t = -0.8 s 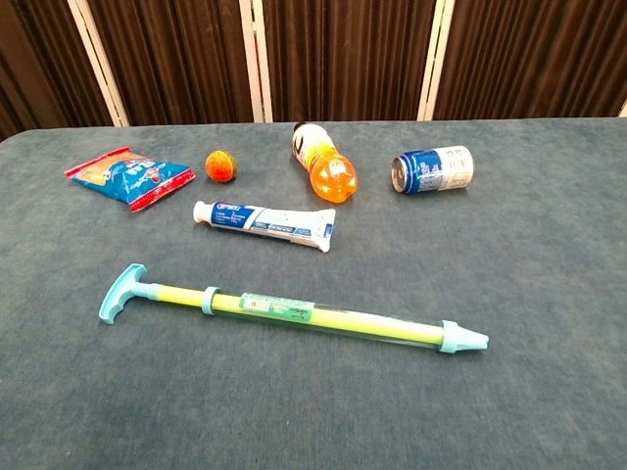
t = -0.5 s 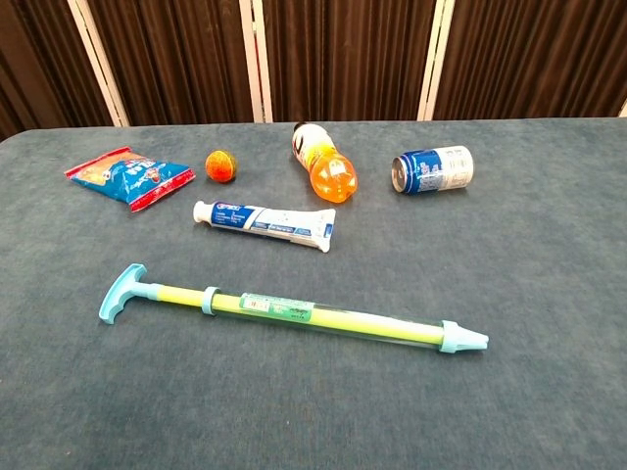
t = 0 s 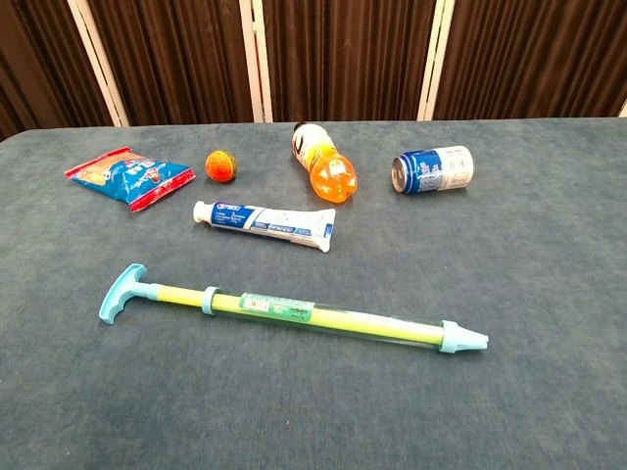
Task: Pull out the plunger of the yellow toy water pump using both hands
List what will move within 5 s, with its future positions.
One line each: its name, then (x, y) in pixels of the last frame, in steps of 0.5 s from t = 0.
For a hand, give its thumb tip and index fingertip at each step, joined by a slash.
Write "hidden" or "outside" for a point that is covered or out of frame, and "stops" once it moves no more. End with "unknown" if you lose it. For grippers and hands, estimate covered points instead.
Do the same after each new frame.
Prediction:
yellow and blue toy water pump: (296, 313) (296, 313) (296, 313) (296, 313) (296, 313) (296, 314) (294, 297) (301, 268) (316, 258) (348, 241) (365, 238)
left robot hand: outside outside (96, 268)/(99, 229) (125, 281)/(128, 244) (151, 296)/(152, 262) (161, 307)/(157, 277) (176, 305)/(163, 283) (194, 289)/(176, 269) (213, 274)/(194, 250) (228, 246)/(209, 221) (242, 242)/(223, 215)

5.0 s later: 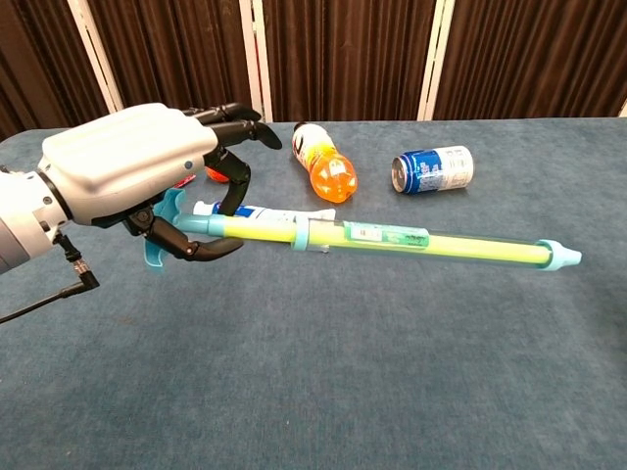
yellow and blue toy water pump: (365, 238) (382, 226) (398, 217) (408, 223) (419, 220) (434, 212) (449, 214) (455, 213) (467, 198) (483, 186) (497, 173)
left robot hand: (242, 242)/(223, 215) (256, 236)/(235, 209) (268, 231)/(247, 205) (279, 236)/(258, 209) (289, 233)/(267, 204) (303, 227)/(279, 199) (315, 230)/(292, 201) (321, 229)/(295, 200) (312, 227)/(286, 200) (268, 231)/(243, 205) (213, 231)/(190, 207)
right robot hand: outside outside (620, 235)/(611, 190) (620, 235)/(612, 191) (620, 240)/(611, 197) (617, 243)/(607, 200) (619, 238)/(611, 205) (621, 234)/(614, 204) outside outside outside

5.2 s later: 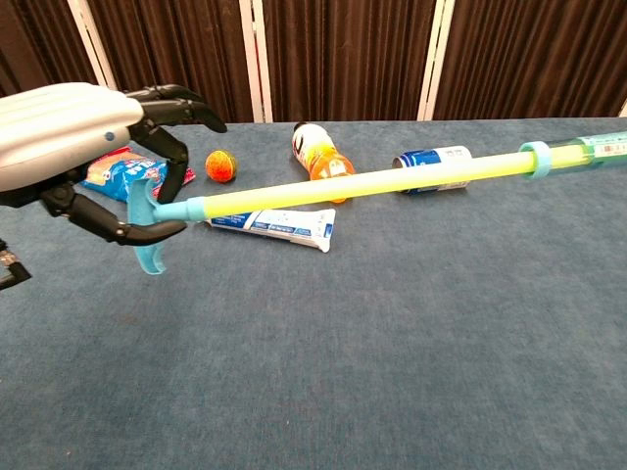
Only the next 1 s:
yellow and blue toy water pump: (497, 166) (470, 172) (428, 305)
left robot hand: (185, 225)/(163, 202) (110, 254)/(99, 217) (85, 285)/(124, 212)

